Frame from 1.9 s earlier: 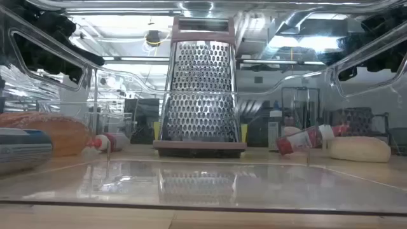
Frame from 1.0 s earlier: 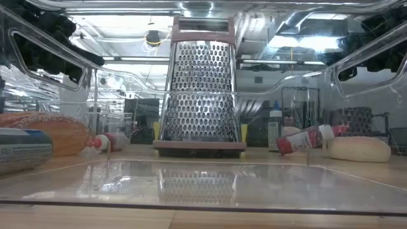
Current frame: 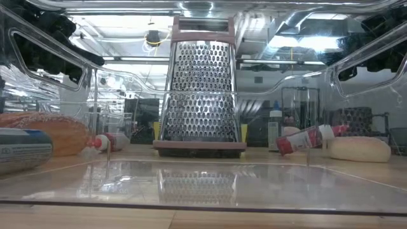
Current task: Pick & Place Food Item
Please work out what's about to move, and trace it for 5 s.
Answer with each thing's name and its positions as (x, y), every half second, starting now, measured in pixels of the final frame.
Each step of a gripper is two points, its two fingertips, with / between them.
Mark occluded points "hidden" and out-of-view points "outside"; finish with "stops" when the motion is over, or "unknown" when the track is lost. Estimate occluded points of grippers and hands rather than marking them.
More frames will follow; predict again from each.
robot's left gripper: (104, 63)/(104, 62) (104, 63)/(104, 62) (104, 63)/(104, 62) (104, 63)/(104, 62) (108, 63)/(108, 62) (113, 53)/(113, 53) (108, 11)/(107, 10) outside (133, 18)/(133, 18) outside outside
robot's right gripper: (331, 42)/(316, 55) (325, 46)/(313, 54) (319, 47)/(310, 53) (334, 8)/(318, 36) outside outside outside outside (346, 26)/(346, 46) (339, 39)/(343, 56) (326, 15)/(324, 36)

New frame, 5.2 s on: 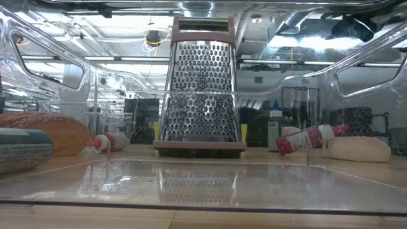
red food coloring bottle: (310, 139) (310, 139) (310, 139) (310, 139) (310, 139) (310, 139) (310, 139) (310, 139) (307, 121) (313, 80) (304, 27)
robot's right gripper: (319, 15)/(318, 34) (320, 21)/(319, 41) (341, 77)/(333, 85) (338, 104)/(329, 103) (334, 125)/(327, 121) (330, 127)/(324, 124) (331, 132)/(324, 128) (329, 133)/(323, 129) (328, 126)/(325, 125) (330, 63)/(325, 65) (359, 7)/(346, 15)

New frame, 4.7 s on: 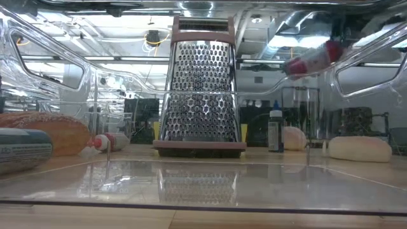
red food coloring bottle: (319, 57) (294, 6) (273, 3) (266, 25) (258, 48) (261, 72) (272, 90) (289, 104) (294, 116) (285, 114) (285, 114)
robot's right gripper: (341, 41)/(335, 45) outside outside (353, 1)/(334, 19) (294, 21)/(286, 33) (303, 45)/(294, 55) (295, 63)/(288, 69) (317, 58)/(305, 68) (313, 59)/(299, 71) (299, 24)/(289, 38) outside

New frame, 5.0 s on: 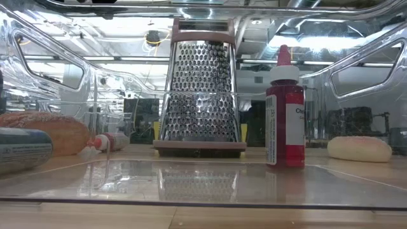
blue food coloring bottle: hidden hidden hidden hidden hidden (404, 101) (400, 106) (394, 113) (384, 120) (361, 124) (334, 124)
robot's right gripper: outside outside outside outside outside (405, 102)/outside (370, 89)/(376, 92) (332, 68)/(338, 72) (356, 79)/(360, 83) (325, 85)/(330, 87) (306, 95)/(312, 97)

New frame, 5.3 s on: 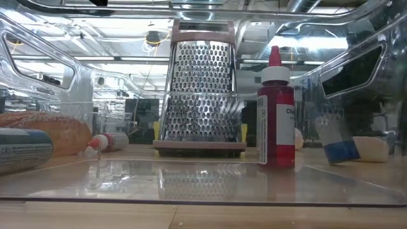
blue food coloring bottle: (333, 125) (347, 125) stops
robot's right gripper: (311, 96)/(319, 99) (325, 98)/(337, 102) (323, 69)/(333, 70) outside outside outside outside outside (356, 23)/(347, 43) (340, 70)/(334, 82) (355, 85)/(344, 95)

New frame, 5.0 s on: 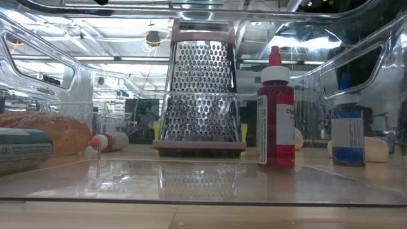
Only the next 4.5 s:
blue food coloring bottle: (348, 125) (346, 125) (339, 125) (322, 104) hidden hidden (316, 10) (316, 41) (319, 80) (321, 104)
robot's right gripper: (355, 86)/(344, 96) (353, 98)/(343, 106) (339, 100)/(335, 103) (318, 55)/(315, 60) outside outside outside outside/(312, 3) (324, 20)/(315, 35) (330, 30)/(318, 46)

